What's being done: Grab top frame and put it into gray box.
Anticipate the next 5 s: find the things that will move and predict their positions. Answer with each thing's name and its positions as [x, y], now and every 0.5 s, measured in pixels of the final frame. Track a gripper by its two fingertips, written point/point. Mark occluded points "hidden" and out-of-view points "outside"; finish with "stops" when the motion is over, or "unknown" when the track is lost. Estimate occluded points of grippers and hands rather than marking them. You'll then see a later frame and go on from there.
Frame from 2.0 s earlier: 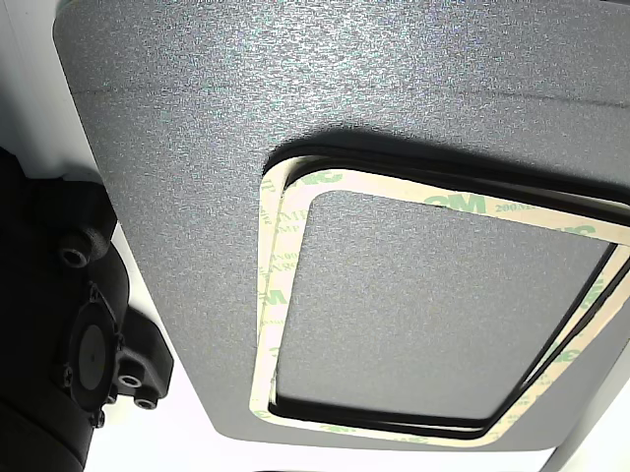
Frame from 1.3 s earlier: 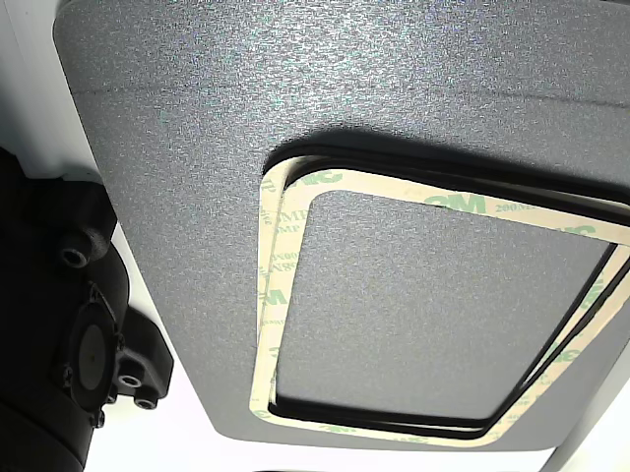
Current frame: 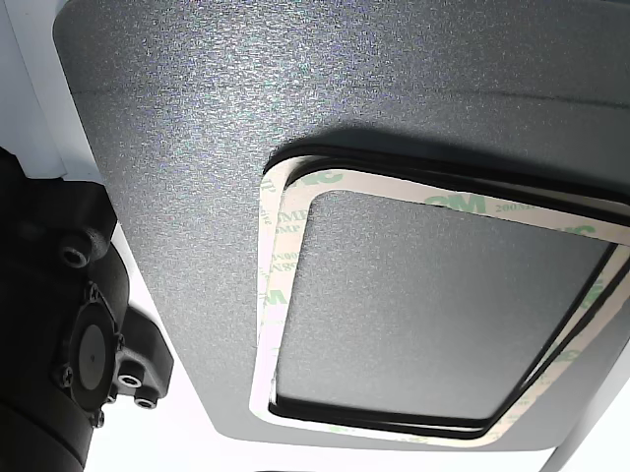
black robot gripper: outside outside [559, 411]/[628, 440] [566, 388]/[628, 416] [577, 350]/[628, 378] [588, 312]/[628, 339] [593, 309]/[628, 334] [598, 307]/[628, 329] [597, 300]/[624, 315] [593, 295]/[617, 304] outside

